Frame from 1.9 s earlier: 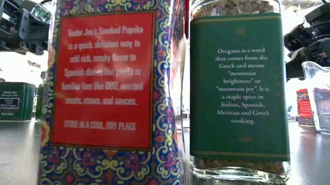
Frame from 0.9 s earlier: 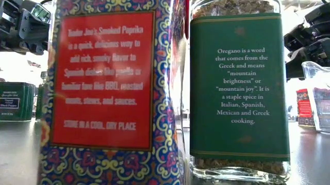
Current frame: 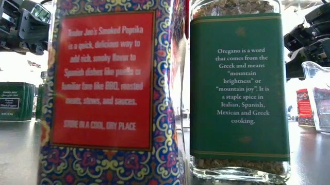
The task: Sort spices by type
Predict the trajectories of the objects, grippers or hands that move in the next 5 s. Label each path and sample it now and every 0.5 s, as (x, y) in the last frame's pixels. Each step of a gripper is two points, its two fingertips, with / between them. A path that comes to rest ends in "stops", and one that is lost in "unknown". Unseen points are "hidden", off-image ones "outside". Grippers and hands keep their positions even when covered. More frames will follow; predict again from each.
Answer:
robot's left gripper: (88, 50)/(73, 39) (88, 50)/(73, 39) (88, 50)/(73, 39) (88, 50)/(73, 39) (88, 51)/(73, 38) (87, 50)/(71, 35) (88, 45)/(72, 31) (102, 34)/(96, 22) (107, 23)/(111, 9) (79, 42)/(86, 30) (70, 47)/(75, 37)

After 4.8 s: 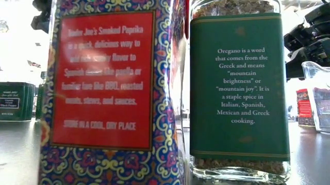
robot's left gripper: (74, 44)/(82, 33) (57, 64)/(59, 56) (55, 79)/(57, 73) (57, 88)/(60, 82) (61, 87)/(64, 84) (66, 80)/(70, 75) (87, 53)/(89, 46) (105, 30)/(105, 21) (133, 16)/(130, 8) (150, 26)/(147, 19) (157, 29)/(152, 22)

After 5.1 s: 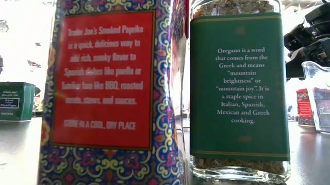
robot's left gripper: (156, 29)/(152, 22) (153, 33)/(148, 26) (151, 59)/(148, 56) (155, 79)/(151, 77) (155, 84)/(151, 82) (157, 83)/(154, 80) (157, 83)/(154, 80) (158, 82)/(156, 79) (156, 84)/(153, 81) (158, 83)/(155, 80) (159, 83)/(157, 79)

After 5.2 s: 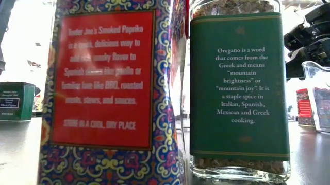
robot's left gripper: (158, 83)/(158, 79) (157, 83)/(159, 78) (155, 85)/(160, 79) (158, 83)/(166, 77) (163, 77)/(170, 70) (155, 49)/(158, 41) (131, 21)/(131, 12) (118, 20)/(116, 12) (118, 20)/(117, 11) (113, 30)/(110, 20) (114, 51)/(109, 42)
robot's right gripper: (267, 77)/(256, 82) (267, 77)/(256, 82) (267, 77)/(256, 82) (267, 77)/(256, 82) (267, 77)/(256, 82) (267, 77)/(256, 82) (267, 77)/(256, 82) (267, 77)/(256, 82) (267, 77)/(256, 82) (264, 76)/(255, 80) (238, 23)/(238, 34)

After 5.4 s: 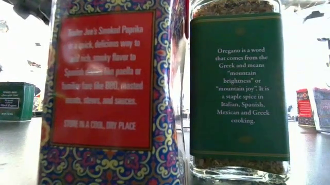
robot's left gripper: (108, 46)/(102, 36) (107, 42)/(101, 33) (104, 47)/(98, 38) (105, 48)/(98, 39) (105, 49)/(99, 40) (103, 51)/(98, 42) stops
robot's right gripper: (197, 15)/(201, 22) (162, 40)/(167, 44) (150, 63)/(154, 66) (150, 77)/(151, 79) (152, 83)/(152, 84) (150, 92)/(150, 93) (147, 87)/(148, 88) (152, 42)/(156, 47) (170, 39)/(173, 45) (169, 68)/(172, 72) (162, 88)/(167, 90)

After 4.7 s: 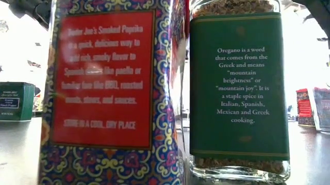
robot's right gripper: (163, 81)/(168, 83) (163, 89)/(167, 90) (168, 91)/(172, 92) (171, 90)/(174, 91) (170, 90)/(173, 91) (166, 84)/(171, 86) (181, 58)/(186, 63) (196, 38)/(202, 45) (220, 48)/(233, 57) (244, 51)/(248, 57) (295, 59)/(281, 61)

